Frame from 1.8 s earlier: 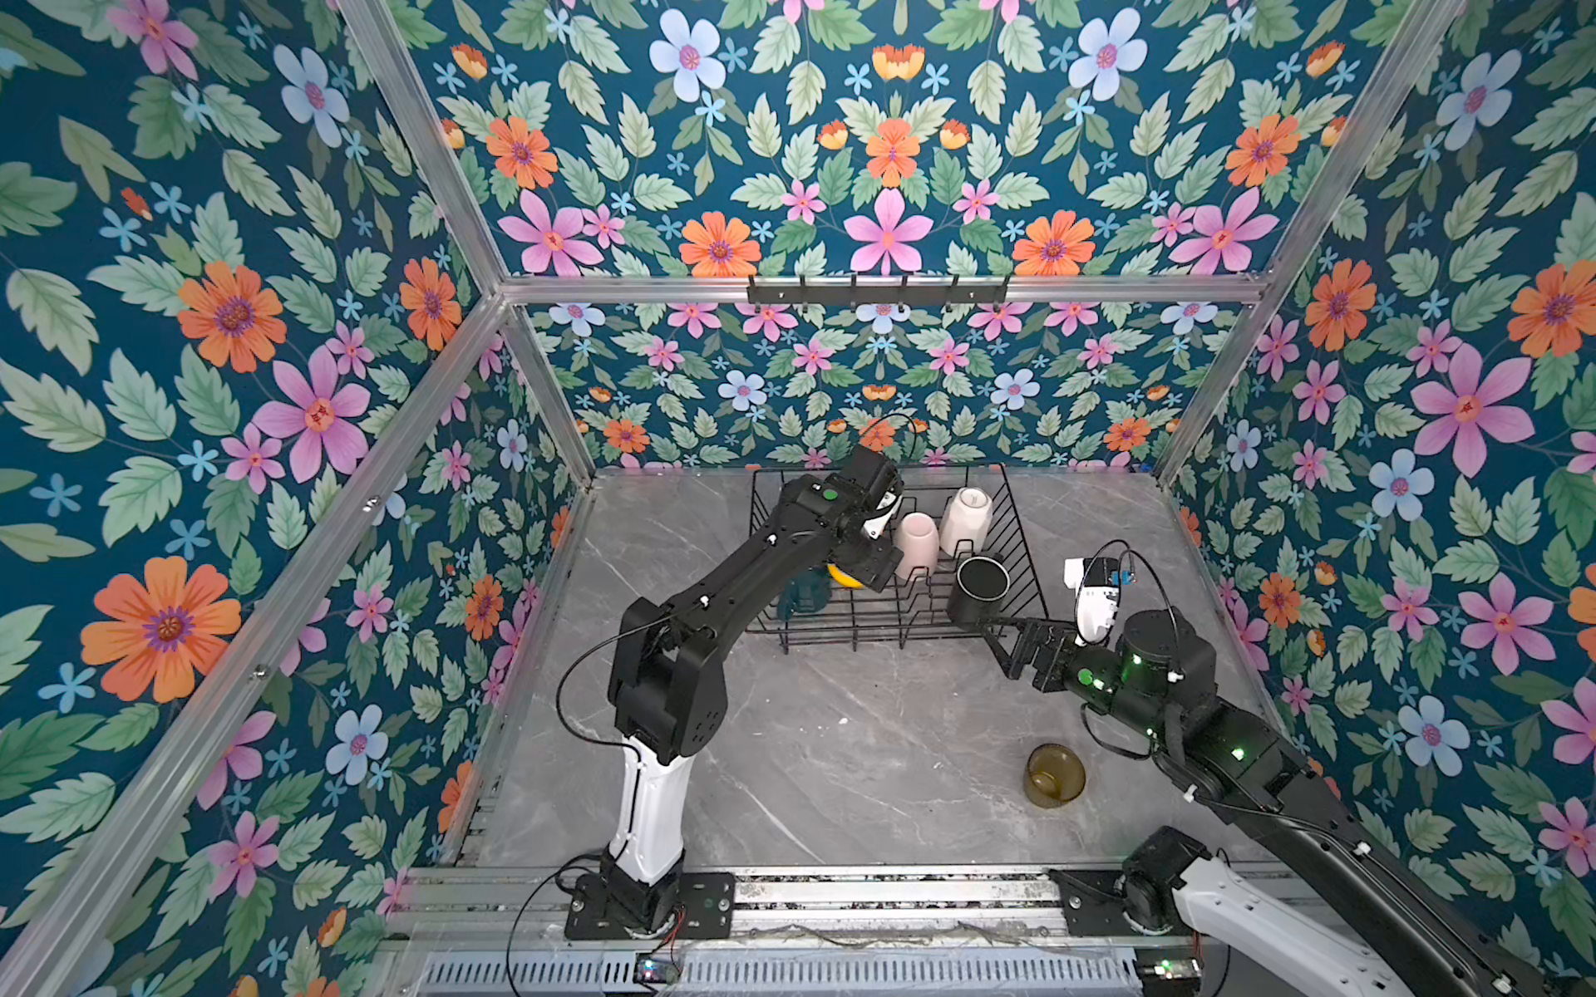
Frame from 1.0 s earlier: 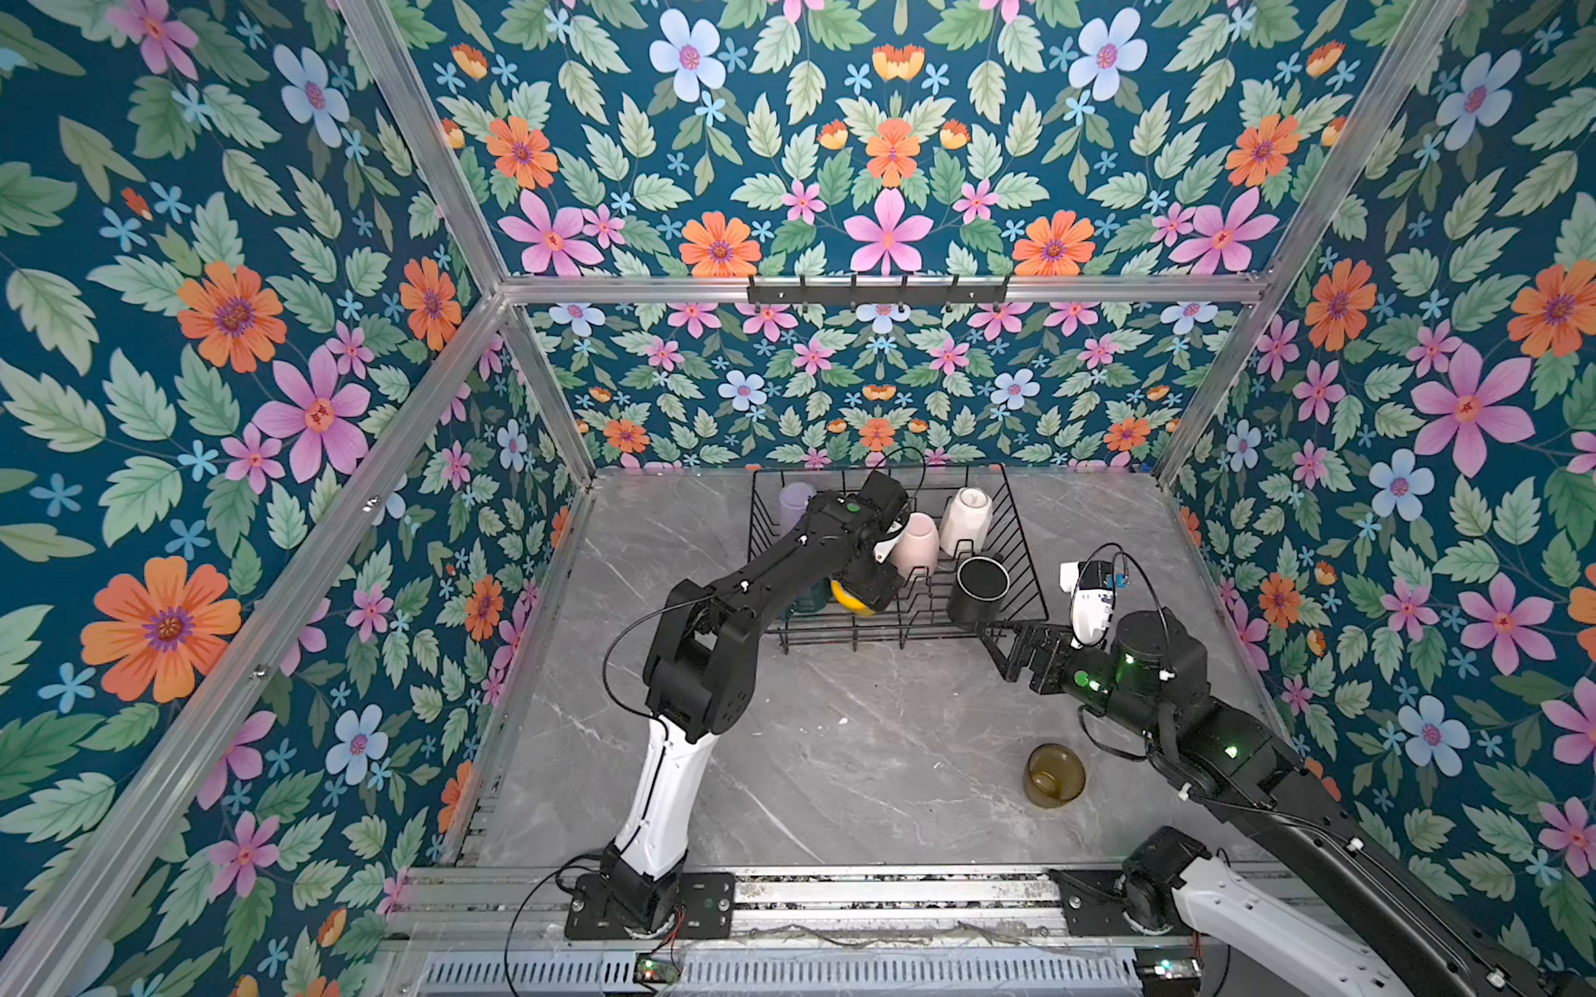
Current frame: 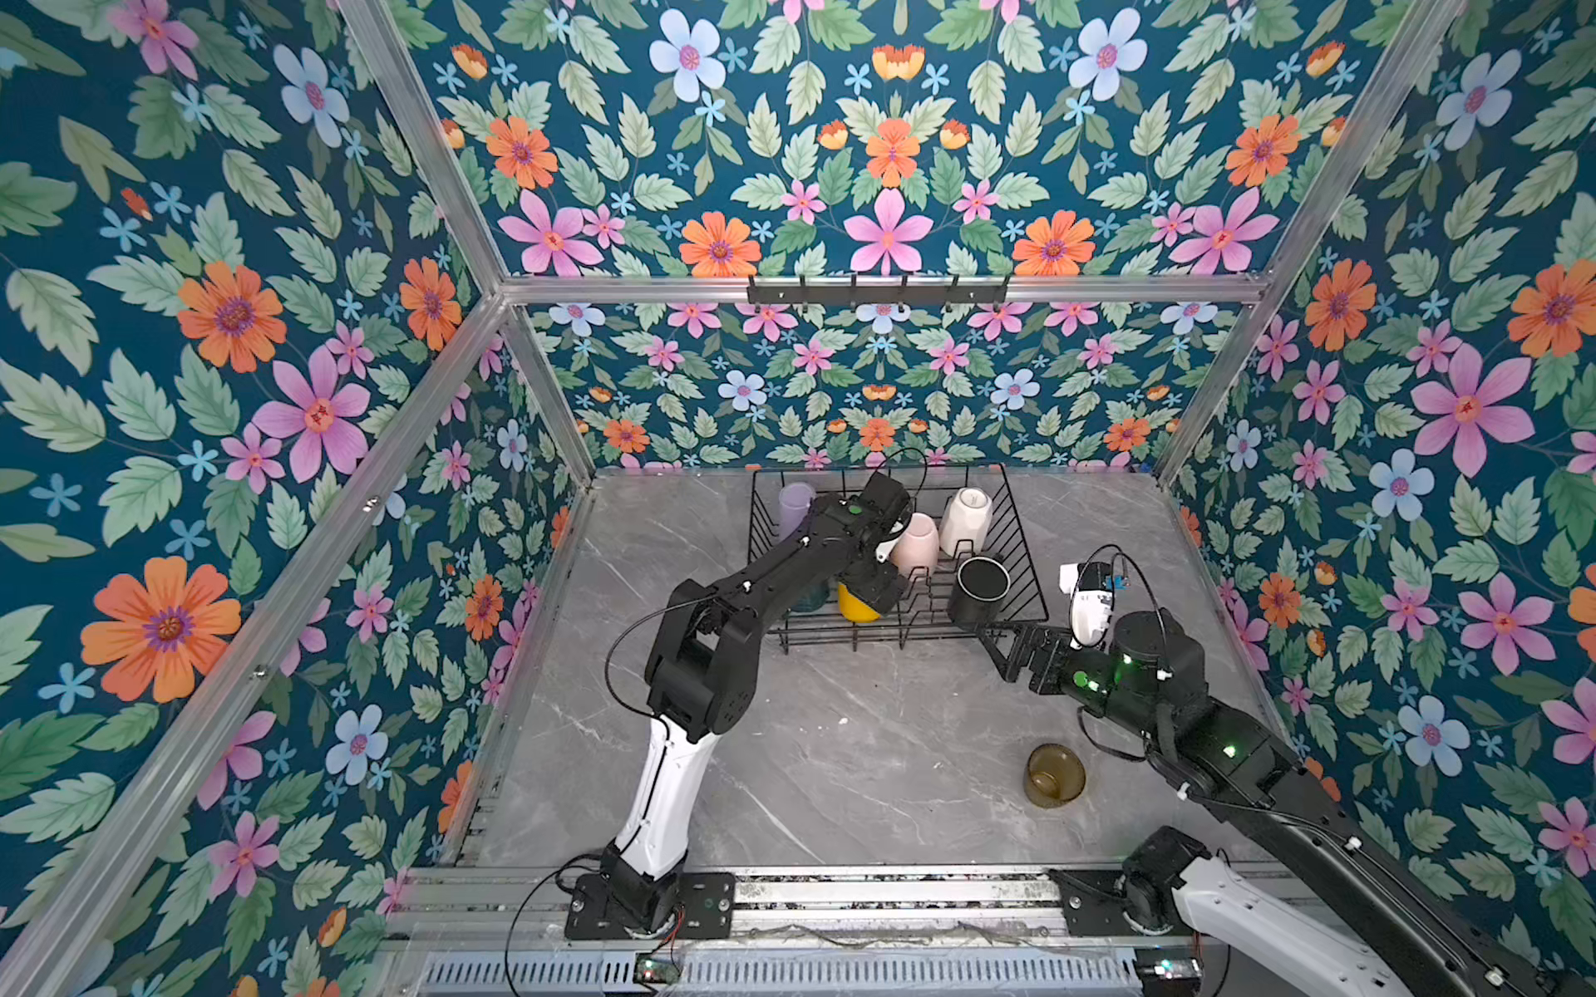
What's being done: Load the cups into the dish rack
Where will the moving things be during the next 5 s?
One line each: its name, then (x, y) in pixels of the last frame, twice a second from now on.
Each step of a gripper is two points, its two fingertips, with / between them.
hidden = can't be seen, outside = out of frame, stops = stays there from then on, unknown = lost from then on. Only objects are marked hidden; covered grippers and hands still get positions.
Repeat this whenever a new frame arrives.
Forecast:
amber glass cup: (1052, 775) (1052, 775) (1052, 775) (1050, 778) hidden hidden hidden (953, 601) (918, 568) (875, 568) (858, 571)
robot's left gripper: (841, 573)/(888, 604) (837, 535)/(890, 567) (733, 498)/(800, 513) (716, 505)/(780, 516) (711, 508)/(775, 517) (710, 510)/(774, 519) (722, 510)/(784, 525) (817, 534)/(840, 584) (834, 549)/(847, 602) stops
robot's right gripper: (976, 627)/(1020, 631) (988, 625)/(1035, 634) (995, 684)/(1046, 687) (1015, 748)/(1054, 751) (1009, 782)/(1036, 785) (1009, 776)/(1013, 776) (981, 690)/(985, 690) (956, 593)/(957, 594) (928, 560)/(929, 561) (891, 561)/(891, 562) (873, 569)/(872, 569)

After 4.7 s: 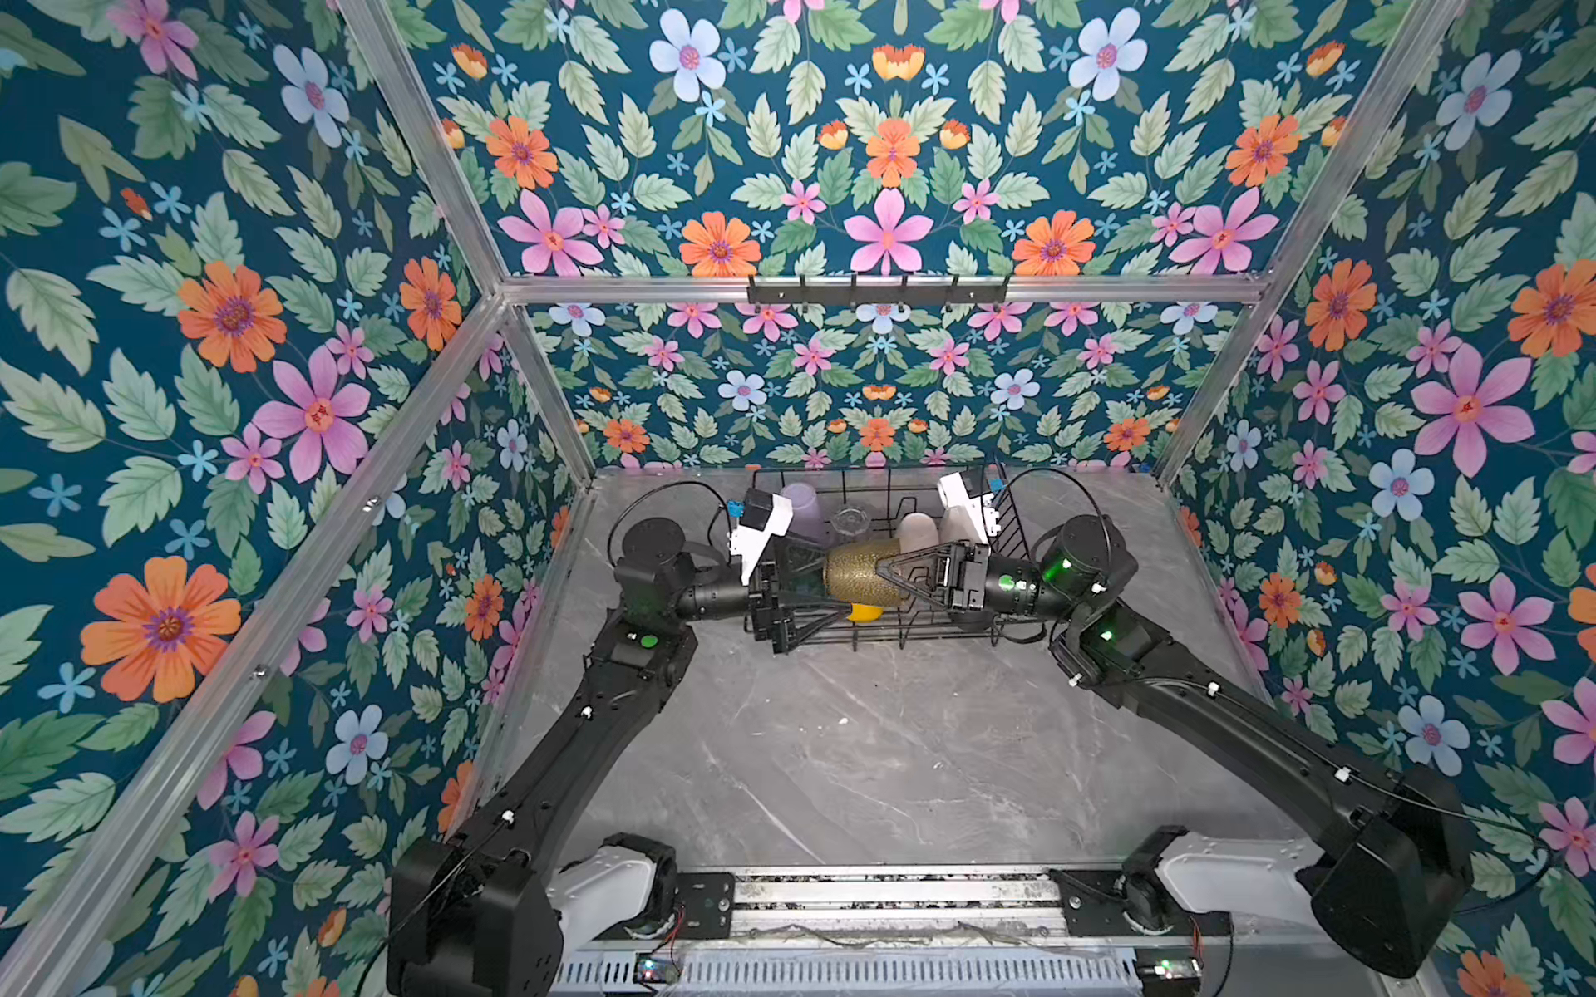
amber glass cup: (863, 571) (855, 572) (847, 573) (842, 573) (839, 573) (838, 573) (838, 572) (838, 571) (843, 551) (848, 531) (890, 543)
robot's left gripper: (840, 554)/(850, 606) (841, 556)/(850, 609) (843, 561)/(850, 611) (846, 567)/(850, 606) (846, 570)/(850, 605) (846, 566)/(851, 611) (846, 571)/(850, 604) (843, 564)/(851, 599) (841, 557)/(851, 591) (841, 526)/(867, 549) (876, 535)/(910, 558)
robot's right gripper: (879, 564)/(878, 565) (870, 568)/(869, 568) (860, 567)/(859, 568) (852, 567)/(852, 568) (852, 568)/(851, 568) (851, 572)/(850, 572) (851, 571)/(851, 572) (884, 567)/(882, 572) (955, 591)/(994, 594) (990, 610)/(1040, 618) (1005, 620)/(1055, 631)

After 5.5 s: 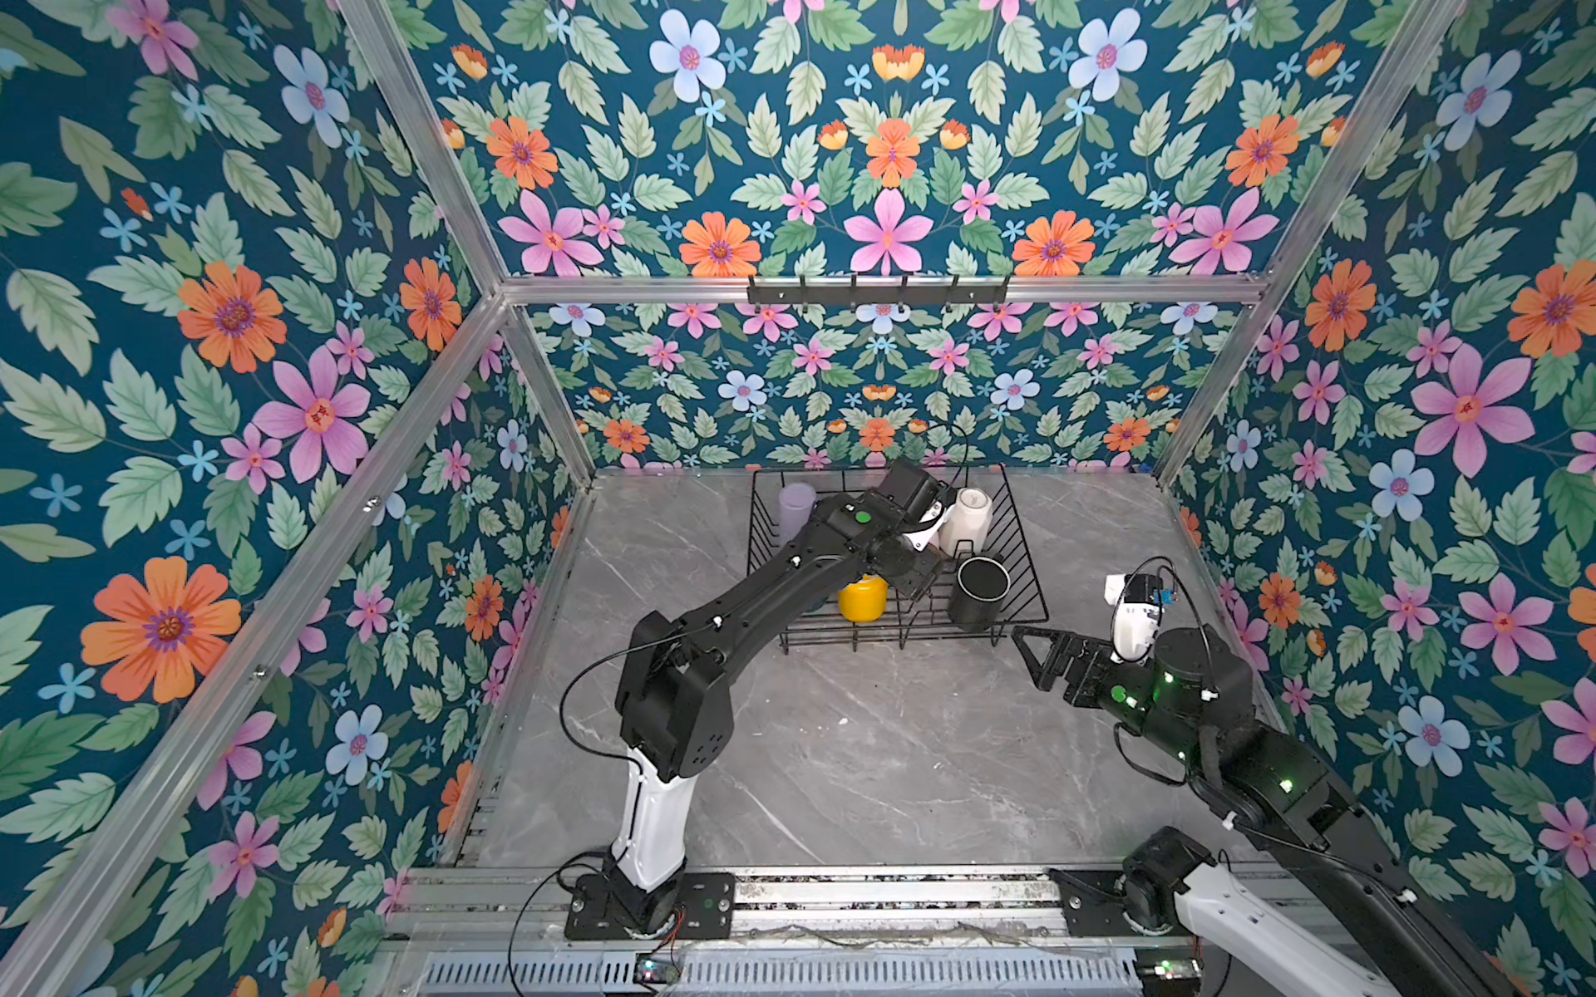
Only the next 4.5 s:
robot's left gripper: (898, 556)/(931, 581) (904, 572)/(935, 597) (902, 582)/(933, 607) (907, 585)/(938, 609) (899, 575)/(941, 608) (891, 559)/(940, 595) (782, 526)/(847, 548) (629, 615)/(696, 603) (616, 631)/(680, 617) (613, 608)/(676, 594)
robot's right gripper: (1013, 632)/(1062, 641) (1013, 634)/(1063, 644) (1013, 635)/(1062, 644) (1011, 635)/(1061, 644) (1013, 634)/(1062, 643) (1020, 631)/(1069, 639) (1008, 640)/(1062, 647) (1081, 632)/(1138, 661) (1086, 626)/(1149, 644) (1067, 613)/(1128, 622)

